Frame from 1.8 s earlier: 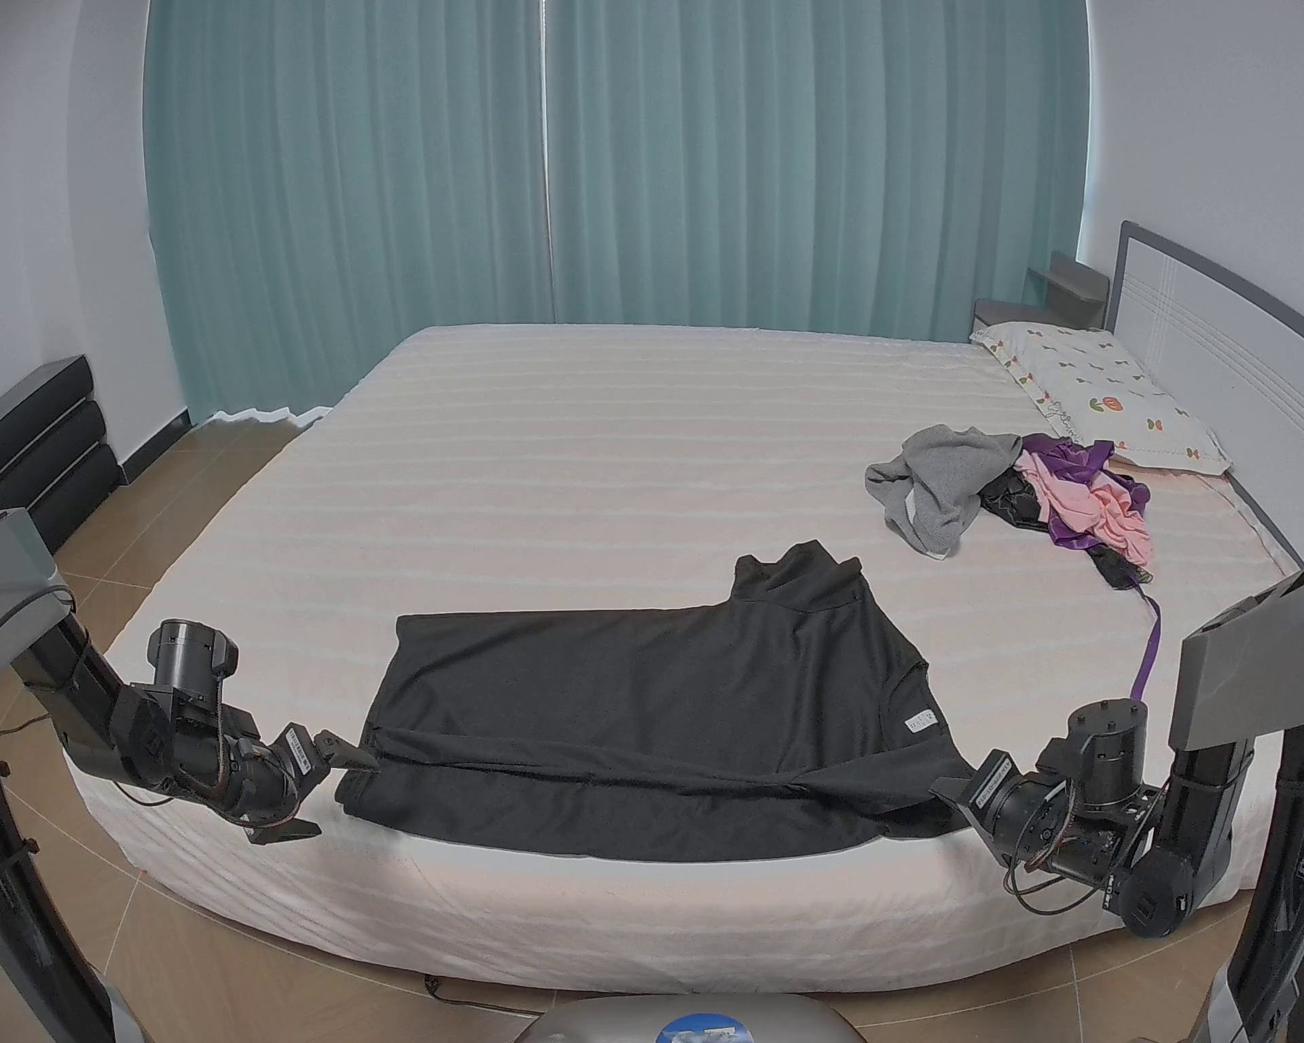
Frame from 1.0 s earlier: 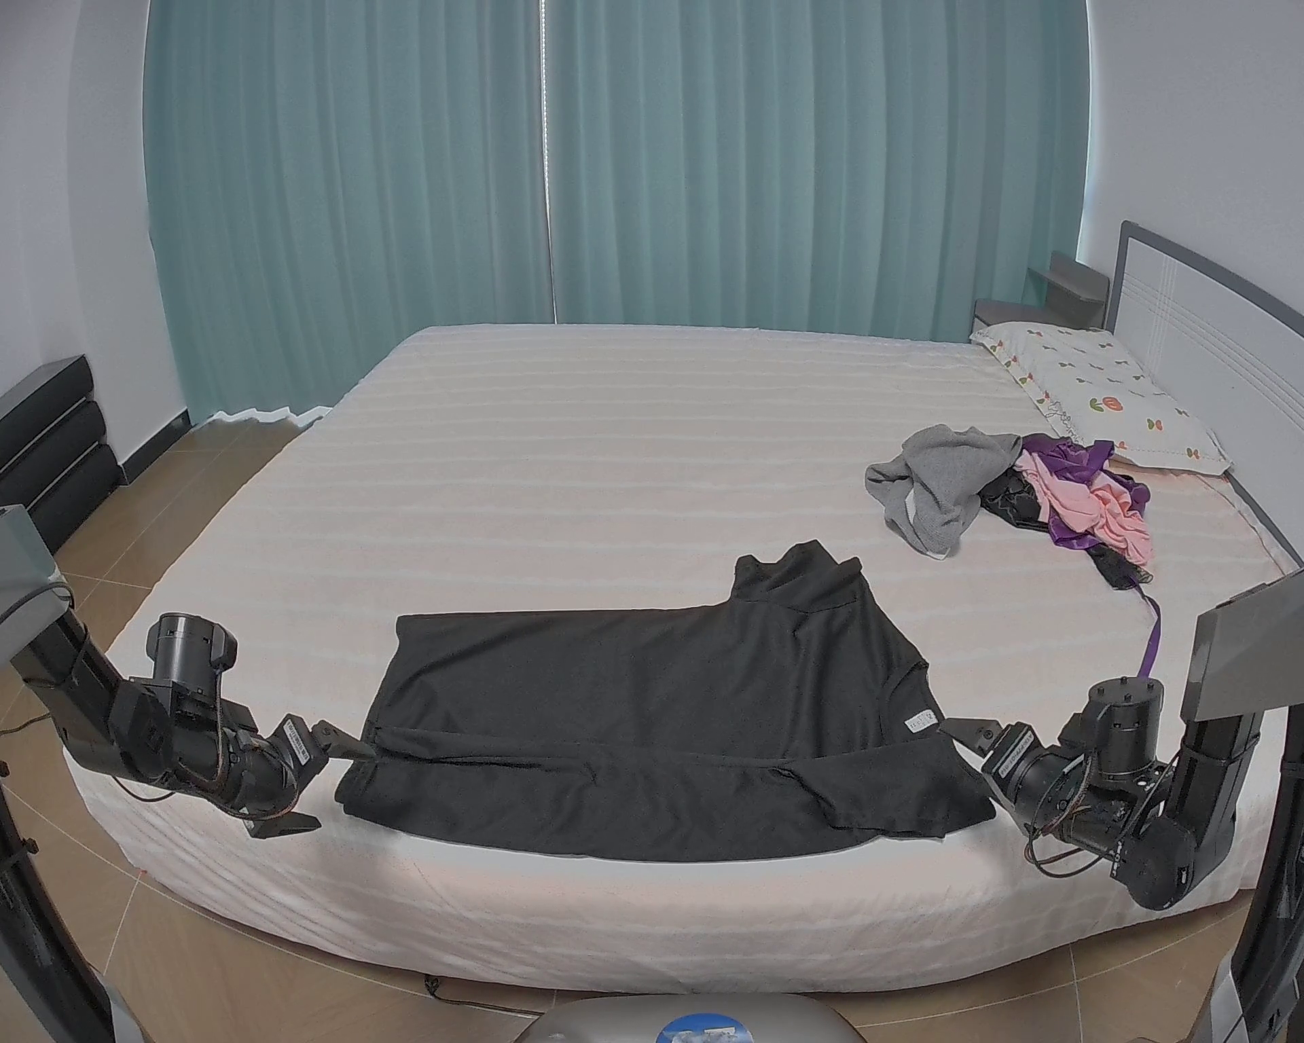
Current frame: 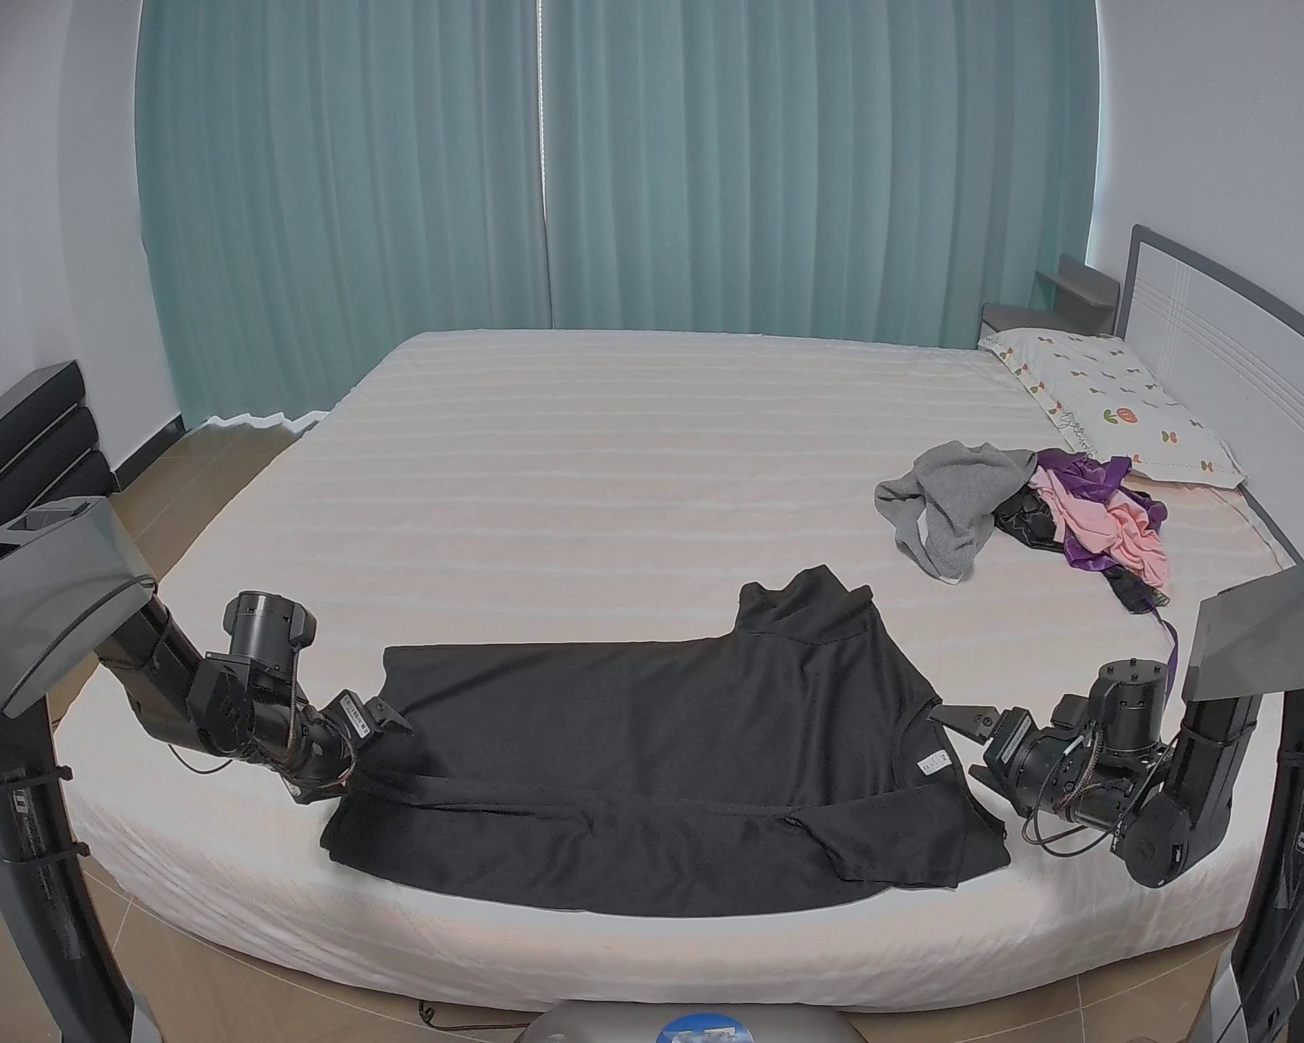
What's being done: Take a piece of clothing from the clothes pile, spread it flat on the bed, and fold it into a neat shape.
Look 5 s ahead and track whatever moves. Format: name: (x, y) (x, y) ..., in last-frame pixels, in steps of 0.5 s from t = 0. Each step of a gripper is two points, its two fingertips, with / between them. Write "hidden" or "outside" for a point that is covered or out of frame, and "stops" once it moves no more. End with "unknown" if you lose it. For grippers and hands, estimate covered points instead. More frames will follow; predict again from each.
robot's left gripper: (342, 789)/(405, 733) (366, 756)/(370, 753) (361, 748)/(364, 744) (360, 752)/(363, 748) (361, 756)/(364, 752) (356, 756)/(358, 753) (341, 763)/(344, 758) (325, 779)/(328, 775) (305, 793)/(307, 789) (285, 781)/(287, 776) (283, 783)/(286, 778)
robot's right gripper: (935, 717)/(973, 771) (936, 736)/(981, 776) (915, 745)/(962, 771) (908, 767)/(958, 780) (933, 793)/(951, 795) (956, 761)/(958, 762) (973, 751)/(976, 752) (996, 766)/(998, 766) (1015, 782)/(1017, 782) (1025, 796)/(1027, 796) (1036, 805)/(1039, 806)

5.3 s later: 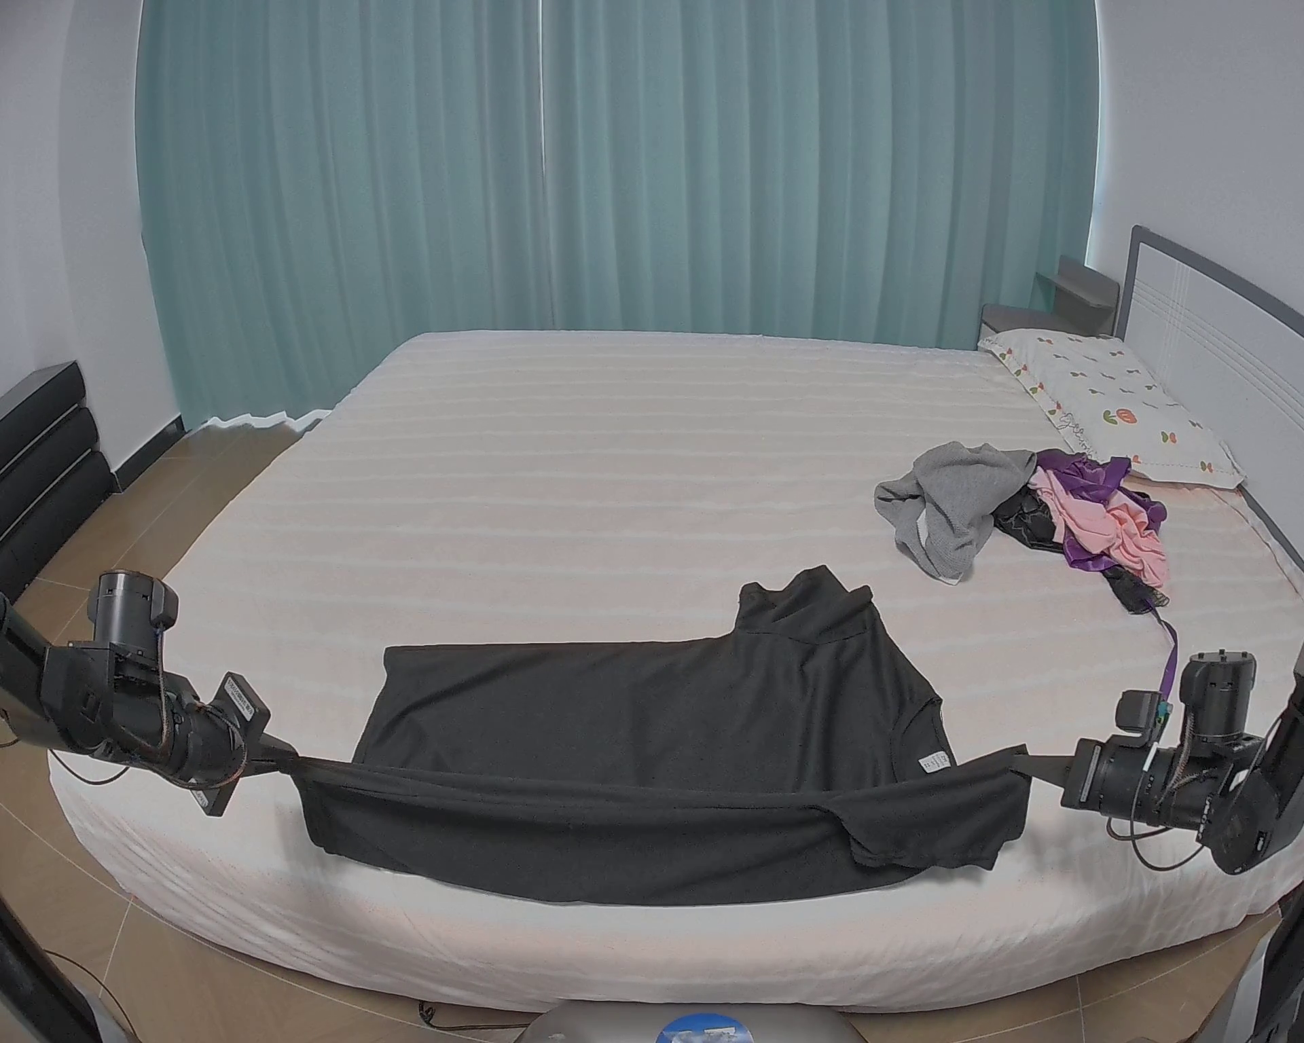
black T-shirt: (672, 760) (673, 753) (674, 752) (674, 752) (674, 752) (675, 766) (677, 789) stops
robot's left gripper: (293, 762)/(295, 758) (317, 749)/(320, 745) (338, 749)/(341, 745) (348, 742)/(351, 738) (330, 783)/(381, 715) (329, 786)/(377, 714) (327, 748)/(374, 674) (354, 688)/(408, 630) (367, 691)/(424, 643) (376, 702)/(428, 660) (385, 664)/(388, 661)
robot's right gripper: (1016, 765)/(1019, 766) (970, 743)/(973, 744) (951, 734)/(954, 735) (953, 727)/(956, 728) (925, 717)/(976, 739) (935, 714)/(979, 757) (932, 720)/(975, 763) (930, 724)/(972, 768) (924, 735)/(966, 779) stops

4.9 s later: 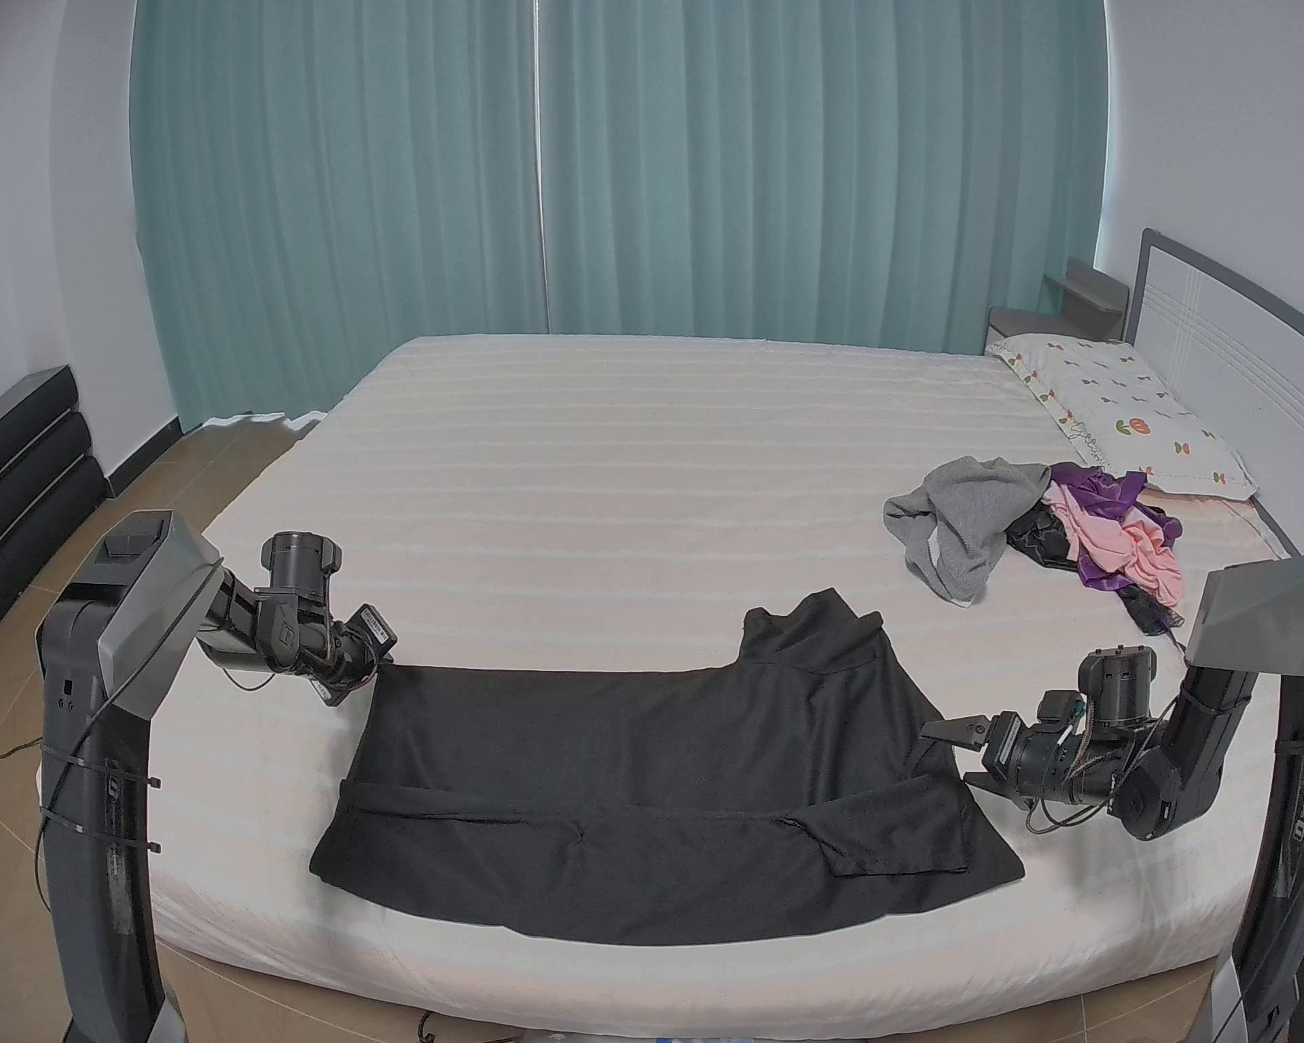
black T-shirt: (674, 788) (672, 788) (672, 786) (672, 783) (671, 781) (669, 776) (663, 766) (661, 758) (662, 765) (661, 781) (660, 797)
robot's left gripper: (387, 666)/(390, 663) (379, 665)/(382, 661) (382, 657)/(385, 653) (382, 656)/(385, 652) (382, 655)/(385, 651) (370, 636)/(372, 631) (351, 615)/(354, 610) (350, 615)/(352, 611) (352, 617)/(354, 613) (351, 634)/(353, 630) (345, 667)/(348, 662)
robot's right gripper: (925, 735)/(966, 779) (923, 706)/(966, 750) (881, 621)/(932, 660) (838, 589)/(893, 622) (860, 614)/(867, 618) (885, 587)/(888, 589) (897, 573)/(900, 575) (902, 577)/(905, 579) (905, 583)/(908, 585) (912, 609)/(915, 611) (925, 655)/(928, 657)

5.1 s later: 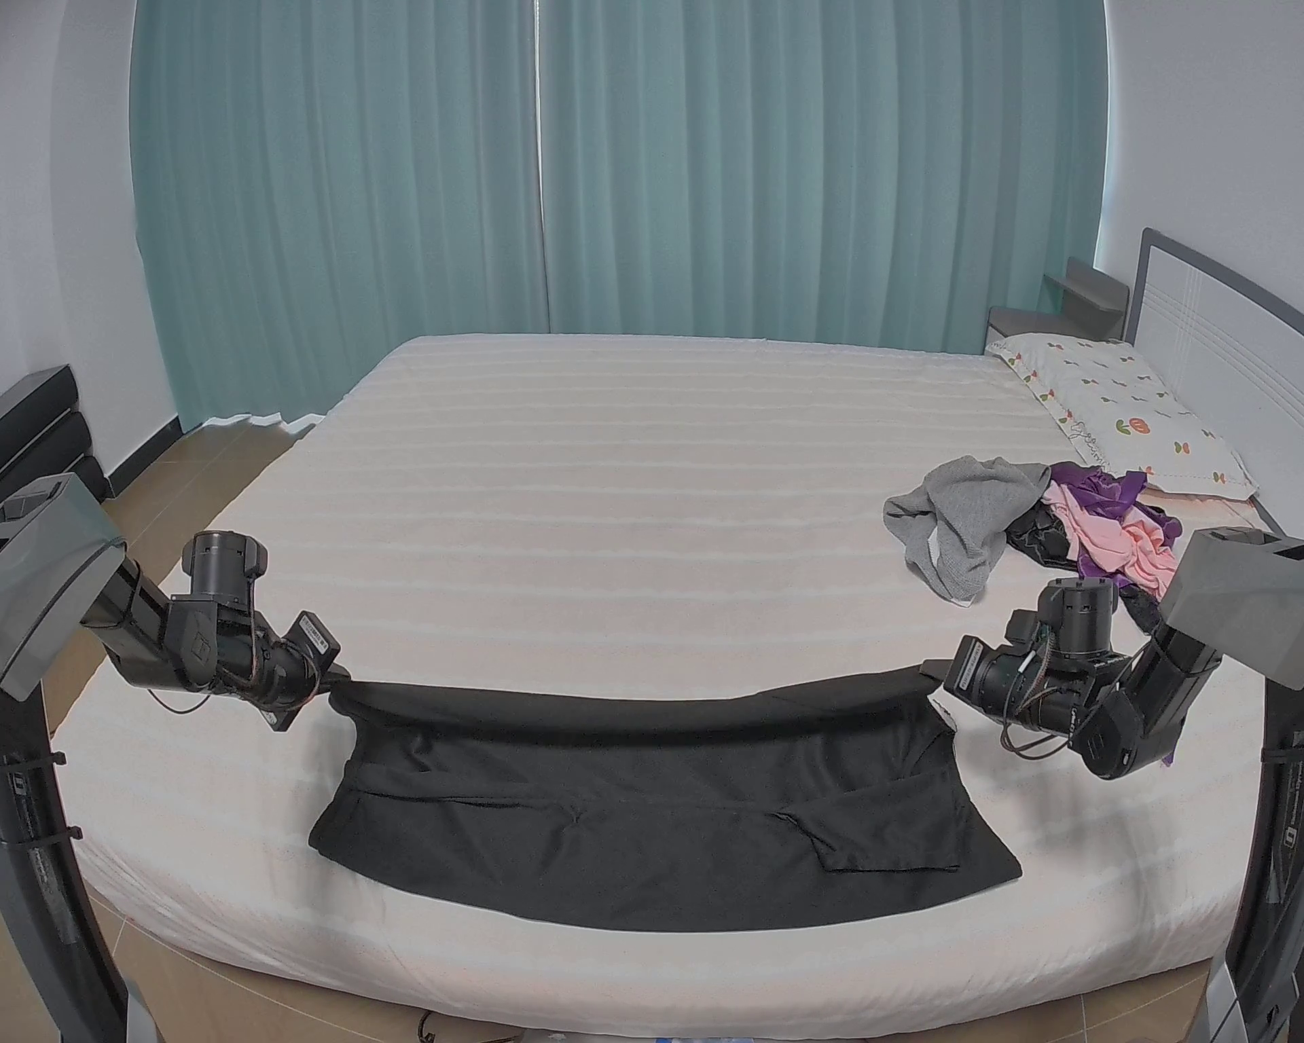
robot's left gripper: (344, 681)/(347, 677) (343, 737)/(346, 733) (323, 781)/(373, 730) (322, 738)/(377, 680) (352, 740)/(402, 698) (355, 698)/(358, 695) (352, 699)/(355, 696) (354, 704)/(357, 701) (342, 719)/(369, 687) (317, 764)/(363, 697) (316, 807)/(368, 742)
robot's right gripper: (927, 668)/(930, 670) (932, 738)/(935, 740) (917, 754)/(948, 766) (914, 691)/(964, 727) (911, 693)/(961, 733) (911, 699)/(962, 739) (901, 695)/(952, 733) (931, 707)/(934, 709) (922, 686)/(958, 720) (947, 704)/(993, 758) (977, 724)/(1015, 784)

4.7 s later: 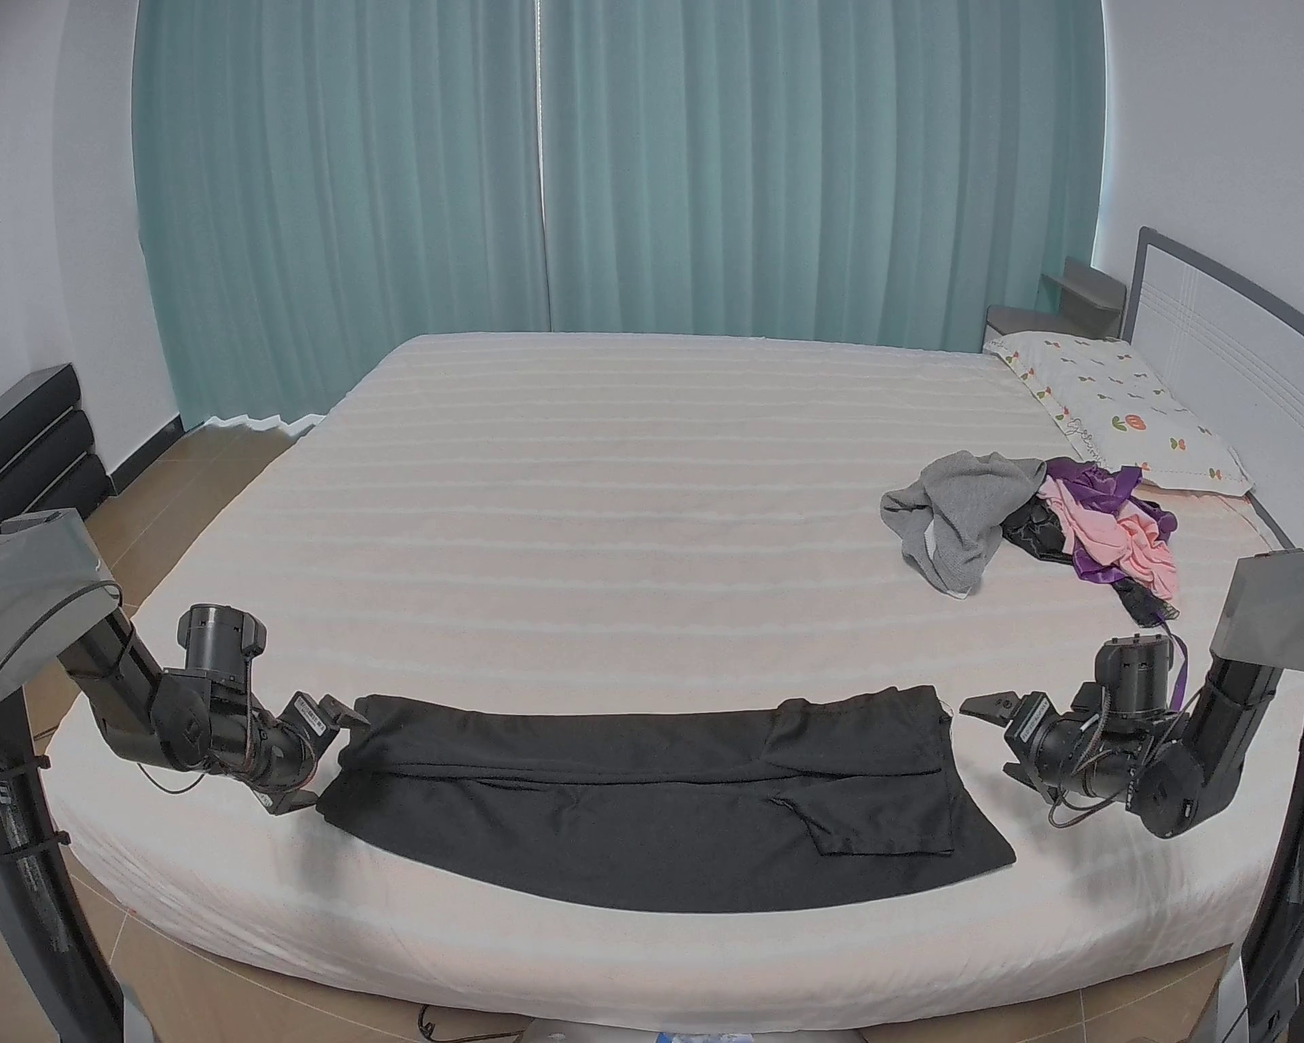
black T-shirt: (670, 794) (670, 779) (669, 767) (664, 770) (663, 771) (662, 773) (662, 774) (668, 786) stops
robot's left gripper: (317, 795)/(366, 728) (320, 814)/(376, 755) (343, 788)/(353, 780) (328, 808)/(332, 805) (320, 813)/(324, 811) (321, 816)/(325, 813) (317, 825)/(321, 823) (312, 834)/(317, 832) (278, 850)/(350, 811) (297, 798)/(359, 738) (350, 799)/(411, 736)
robot's right gripper: (965, 711)/(1007, 769) (975, 735)/(1013, 794) (969, 751)/(1008, 809) (949, 783)/(996, 836) (945, 801)/(998, 850) (949, 802)/(1000, 848) (990, 826)/(993, 829) (1005, 848)/(1008, 850) (976, 823)/(1032, 860) (1013, 753)/(1062, 801) (1000, 754)/(1048, 804)

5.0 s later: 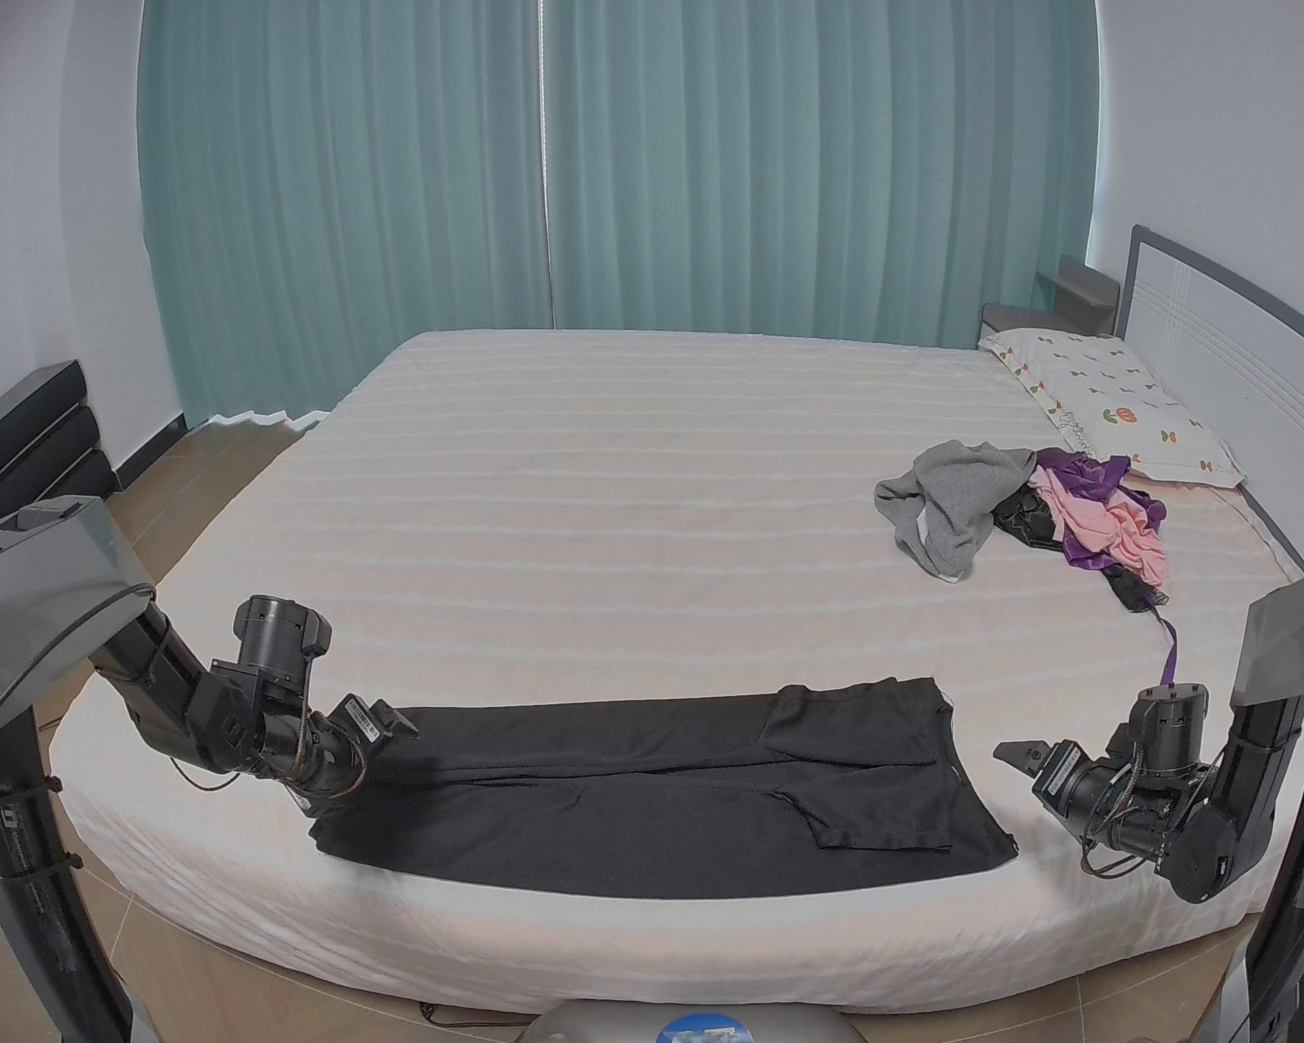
black T-shirt: (664, 790) (664, 790) (664, 790) (664, 790) (664, 790) (663, 787) (657, 768) (654, 755) (660, 779) (662, 790) (662, 790)
robot's left gripper: (350, 799)/(411, 736) (372, 761)/(382, 751) (368, 734)/(372, 730) (369, 723)/(372, 719) (370, 722)/(374, 719) (370, 707)/(374, 704) (367, 628)/(370, 624) (374, 632)/(376, 628) (369, 707)/(373, 703) (367, 751)/(371, 748) (326, 751)/(387, 694)
robot's right gripper: (1000, 754)/(1048, 804) (983, 750)/(1031, 801) (919, 727)/(976, 777) (871, 717)/(937, 762) (872, 721)/(933, 762) (916, 718)/(919, 720) (915, 634)/(918, 637) (913, 628)/(916, 632) (927, 704)/(930, 707) (923, 743)/(929, 747) (918, 677)/(975, 726)

